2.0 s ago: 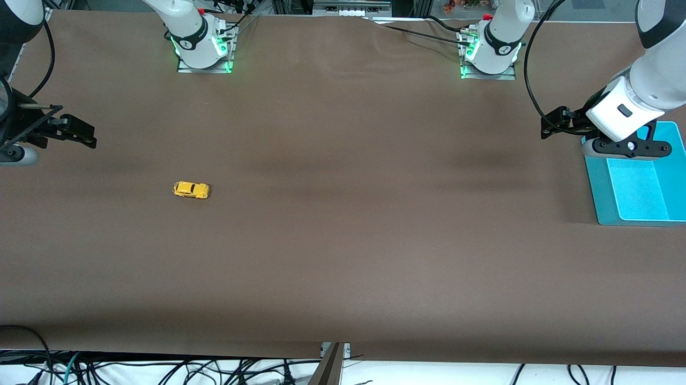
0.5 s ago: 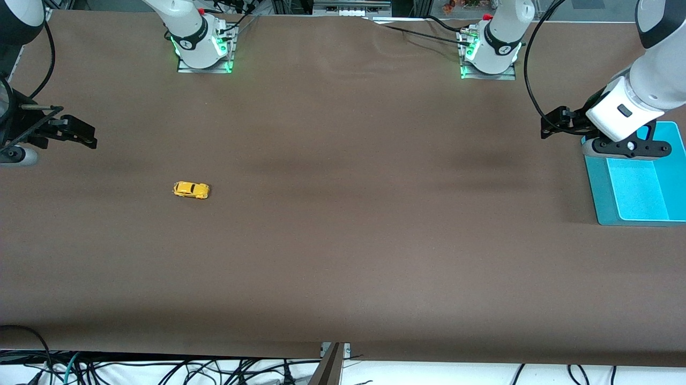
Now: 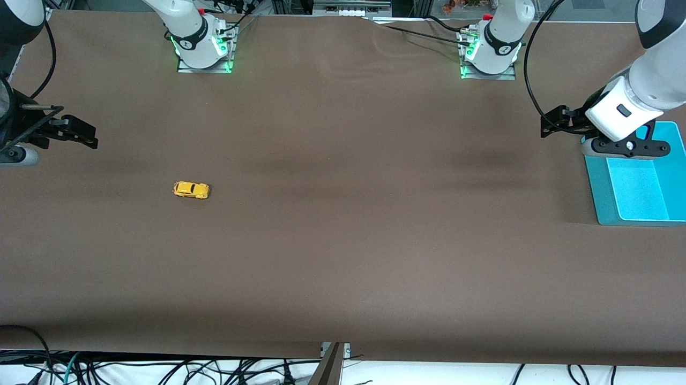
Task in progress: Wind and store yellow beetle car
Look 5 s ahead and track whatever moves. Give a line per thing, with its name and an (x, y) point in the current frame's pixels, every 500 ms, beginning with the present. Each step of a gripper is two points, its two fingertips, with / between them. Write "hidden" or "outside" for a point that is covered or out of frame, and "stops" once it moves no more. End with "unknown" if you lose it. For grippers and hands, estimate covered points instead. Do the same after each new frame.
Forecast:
yellow beetle toy car: (192, 190) (192, 190) (192, 190) (192, 190) (192, 190) (192, 190) (192, 190) (192, 190) (191, 193) (191, 194) (163, 194)
robot's right gripper: (50, 145)/(94, 144) (89, 154)/(131, 151) (134, 166)/(170, 152) (159, 193)/(183, 169) (170, 208)/(182, 179) (179, 210)/(187, 182) (186, 207)/(191, 181) (179, 206)/(184, 180) (181, 200)/(184, 187) (182, 199)/(184, 188) (156, 200)/(158, 189)

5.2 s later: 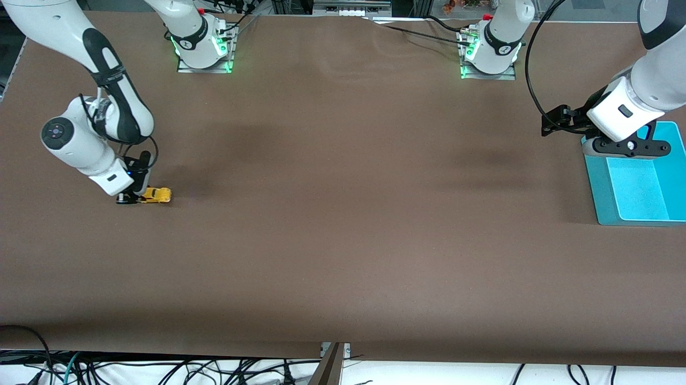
yellow beetle toy car: (153, 195) (189, 196) (226, 197) (316, 200) (460, 203) (552, 204) (577, 204) stops
robot's left gripper: (545, 131)/(584, 134) (545, 131)/(584, 134) (545, 131)/(584, 134) (545, 131)/(584, 134) (545, 131)/(584, 134) (545, 131)/(584, 134) (554, 140)/(591, 148) (560, 160)/(591, 173) (572, 188)/(594, 211) (582, 191)/(593, 218) (572, 190)/(582, 215)
robot's right gripper: (142, 199)/(145, 189) (128, 200)/(132, 188) (132, 207)/(138, 182) (133, 211)/(139, 186) (140, 217)/(152, 190) (154, 219)/(171, 193) (161, 209)/(189, 189) (138, 175)/(174, 164) (93, 152)/(135, 145) (60, 143)/(106, 139) (43, 135)/(91, 133)

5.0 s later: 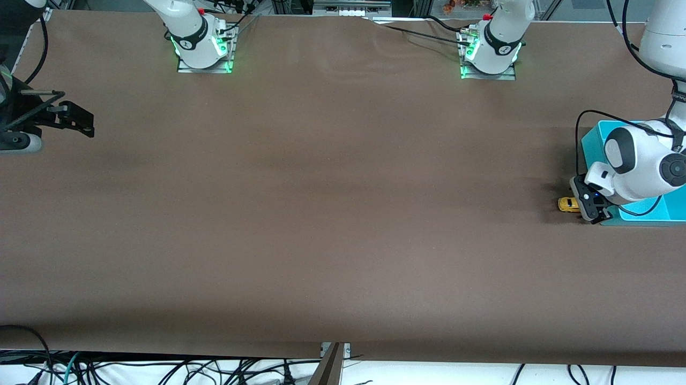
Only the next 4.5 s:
yellow beetle toy car: (577, 204) (574, 204) (575, 196) (606, 172) (636, 154) (627, 152) (623, 152) (623, 152) hidden hidden
robot's left gripper: (571, 190)/(582, 215) (573, 199)/(578, 211) (575, 190)/(579, 203) (613, 159)/(615, 173) (639, 145)/(641, 159) (628, 148)/(630, 160) (633, 145)/(636, 167) (654, 133)/(660, 165) (615, 144)/(634, 176) (588, 137)/(622, 160)

